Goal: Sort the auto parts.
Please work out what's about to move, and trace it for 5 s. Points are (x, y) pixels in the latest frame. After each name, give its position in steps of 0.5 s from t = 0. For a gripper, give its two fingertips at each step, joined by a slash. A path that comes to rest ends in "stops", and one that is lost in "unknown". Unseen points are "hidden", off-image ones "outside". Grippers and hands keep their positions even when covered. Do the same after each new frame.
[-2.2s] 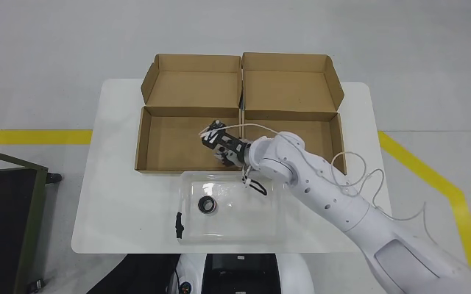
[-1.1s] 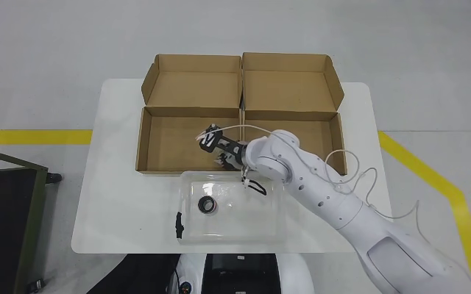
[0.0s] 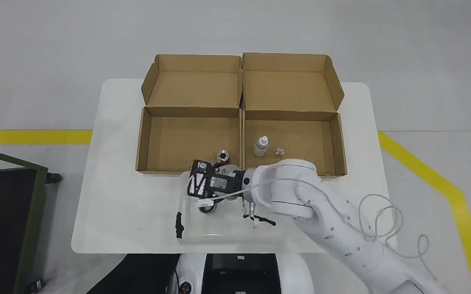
black cylindrical sleeve: (208, 205) hidden (208, 205) (208, 205) hidden hidden (200, 192) (199, 178) (208, 164) (223, 153) (233, 146)
robot's right gripper: (194, 192)/(200, 165) (201, 221)/(204, 192) (207, 223)/(210, 187) (206, 224)/(210, 185) (203, 215)/(205, 193) (199, 213)/(202, 191) (196, 205)/(201, 180) (190, 194)/(196, 167) (197, 179)/(205, 152) (214, 166)/(222, 137) (226, 162)/(235, 131)

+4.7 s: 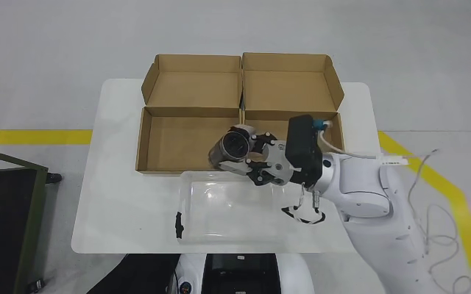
black cylindrical sleeve: (230, 148) (236, 144) (235, 142) (217, 143) (209, 145) (205, 146) (207, 145) (210, 144) hidden hidden hidden
robot's right gripper: (221, 164)/(229, 134) (228, 160)/(237, 129) (227, 156)/(236, 127) (207, 156)/(216, 131) (197, 162)/(206, 141) (195, 152)/(205, 133) (199, 146)/(210, 130) (202, 145)/(213, 130) (201, 148)/(213, 132) (195, 155)/(214, 127) (190, 160)/(213, 117)

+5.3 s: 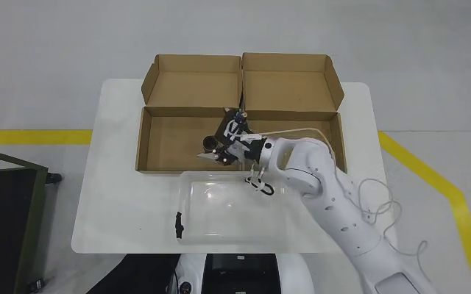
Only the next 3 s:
robot's right gripper: (198, 159)/(223, 114) (234, 158)/(263, 110) (286, 165)/(328, 124) (317, 187)/(367, 152) (331, 190)/(385, 158) stops

